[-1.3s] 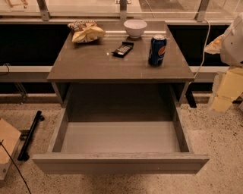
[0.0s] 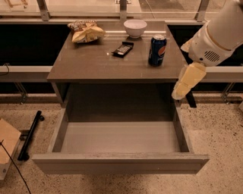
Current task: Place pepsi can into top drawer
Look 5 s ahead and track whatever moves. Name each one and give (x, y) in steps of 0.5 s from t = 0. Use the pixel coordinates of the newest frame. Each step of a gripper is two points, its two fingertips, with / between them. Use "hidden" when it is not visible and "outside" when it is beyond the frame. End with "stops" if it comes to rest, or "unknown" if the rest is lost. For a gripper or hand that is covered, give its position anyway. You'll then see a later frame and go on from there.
blue pepsi can: (158, 50) (158, 50) (158, 50) (158, 50) (158, 50) (158, 50) (156, 50) (155, 50) (155, 52) (155, 60) (151, 81)
robot gripper: (176, 97)/(175, 91) (170, 91)/(170, 85) (162, 82)/(163, 77) (159, 72)/(159, 66) (154, 66)/(155, 59) (150, 61)/(151, 54) (147, 55)/(149, 48) (145, 50)/(148, 44) (146, 51)/(148, 44) (145, 61)/(147, 51) (140, 85)/(143, 68)

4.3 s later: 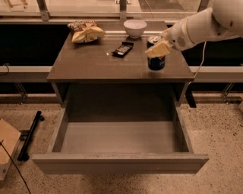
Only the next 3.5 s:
blue pepsi can: (156, 53) (152, 74) (149, 85) (146, 92) (143, 104) (142, 114) (143, 121) (143, 122)
robot gripper: (146, 53)/(148, 45) (142, 77)/(144, 62) (138, 88)/(141, 72) (135, 96)/(138, 80) (134, 108)/(137, 92) (135, 118)/(138, 102) (136, 124)/(139, 109) (136, 125)/(139, 111)

